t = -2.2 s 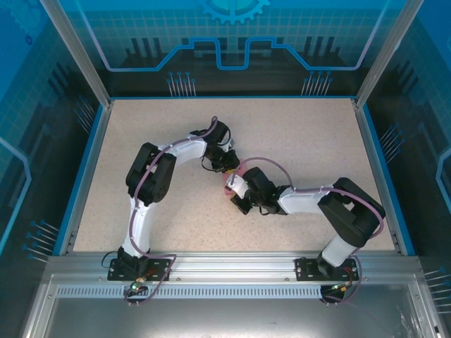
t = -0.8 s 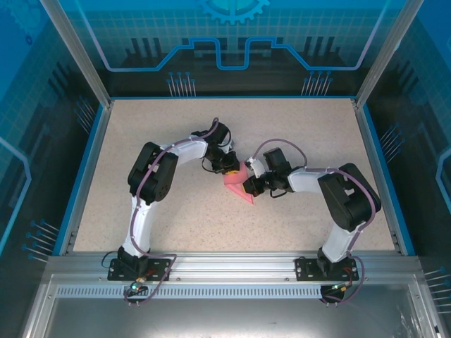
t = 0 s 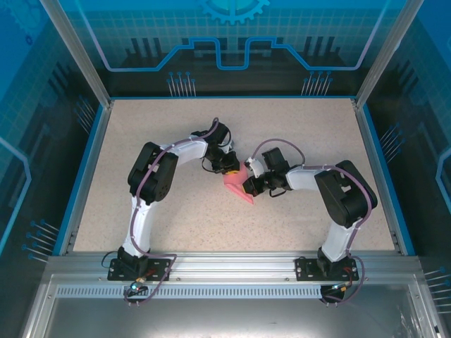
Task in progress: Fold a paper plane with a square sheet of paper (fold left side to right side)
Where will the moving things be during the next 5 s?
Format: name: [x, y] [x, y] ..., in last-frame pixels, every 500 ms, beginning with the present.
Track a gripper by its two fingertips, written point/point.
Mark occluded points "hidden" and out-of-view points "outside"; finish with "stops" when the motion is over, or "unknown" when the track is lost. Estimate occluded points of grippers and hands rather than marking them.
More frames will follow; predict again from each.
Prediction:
robot's left gripper: [236, 173]/[238, 172] [236, 173]/[238, 172] [236, 173]/[238, 172] [236, 173]/[238, 172] [236, 173]/[238, 172] [236, 173]/[238, 172] [235, 172]/[240, 171] [228, 170]/[230, 169] [234, 182]/[236, 182] [231, 188]/[233, 188] [231, 189]/[233, 188]

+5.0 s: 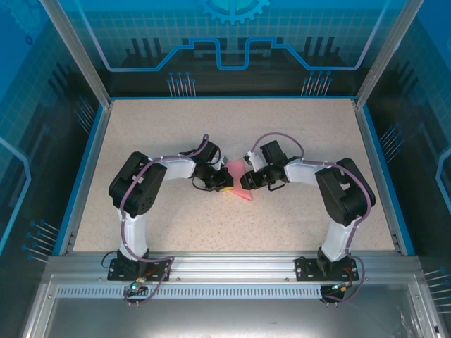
robot's left gripper: [231, 189]/[233, 188] [231, 189]/[233, 188] [231, 189]/[233, 188] [231, 189]/[233, 188] [231, 189]/[233, 188] [231, 189]/[233, 188] [231, 189]/[233, 188] [230, 189]/[232, 188] [238, 194]/[240, 193] stops
robot's right gripper: [241, 185]/[245, 183] [242, 187]/[245, 187] [240, 198]/[243, 198] [240, 200]/[243, 200] [241, 202]/[244, 202] [245, 208]/[247, 208] [242, 198]/[243, 198] [244, 202]/[244, 202] stops

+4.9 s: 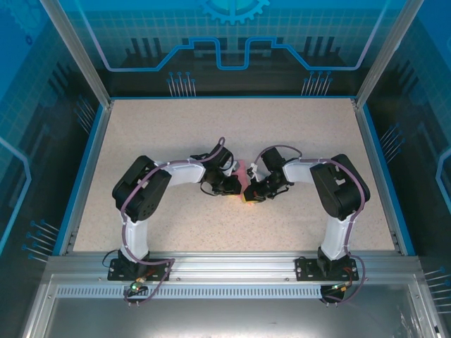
robot's left gripper: [236, 194]/[238, 193] [226, 187]/[228, 187] [209, 177]/[214, 176] [212, 183]/[221, 178] [223, 183]/[230, 179] [229, 178]/[233, 176] [230, 176]/[234, 173] [228, 178]/[234, 174] [219, 174]/[228, 168] [219, 182]/[226, 177] [228, 182]/[235, 178]
robot's right gripper: [244, 202]/[245, 202] [244, 201]/[244, 201] [245, 201]/[245, 201] [248, 186]/[253, 184] [242, 189]/[248, 185] [240, 197]/[247, 192] [240, 196]/[247, 190] [242, 194]/[245, 191] [241, 195]/[242, 195] stops

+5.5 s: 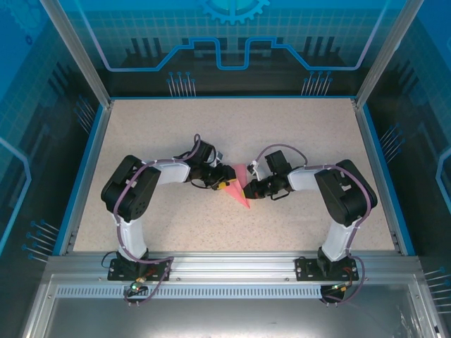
robot's right gripper: [242, 195]/[242, 195] [242, 195]/[242, 195] [242, 194]/[242, 194] [242, 194]/[243, 194] [241, 192]/[243, 192] [240, 186]/[244, 187] [240, 184]/[243, 184] [240, 185]/[240, 185] [242, 185]/[242, 185] stops

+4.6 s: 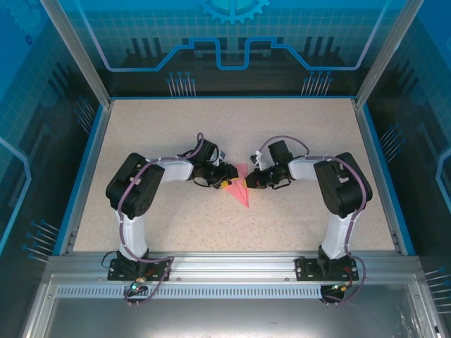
robot's left gripper: [231, 184]/[238, 179] [231, 184]/[238, 179] [231, 184]/[238, 179] [231, 179]/[237, 175] [240, 174]/[245, 171] [238, 180]/[243, 177] stops
robot's right gripper: [244, 186]/[244, 186] [245, 186]/[245, 186] [246, 186]/[246, 186] [246, 187]/[246, 187] [246, 187]/[246, 187] [246, 187]/[246, 187] [246, 186]/[247, 186] [247, 183]/[248, 183] [241, 196]/[242, 196] [242, 200]/[243, 200] [242, 202]/[244, 202]

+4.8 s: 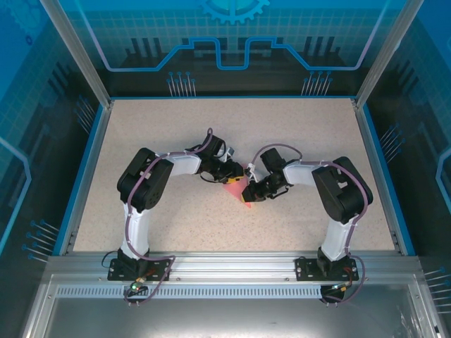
robot's left gripper: [238, 180]/[243, 178] [238, 180]/[243, 177] [238, 180]/[243, 177] [238, 180]/[243, 177] [238, 180]/[243, 177] [236, 179]/[241, 176] [232, 170]/[237, 167] [220, 163]/[225, 159] [240, 184]/[245, 182] [242, 188]/[246, 186] [241, 184]/[245, 182]

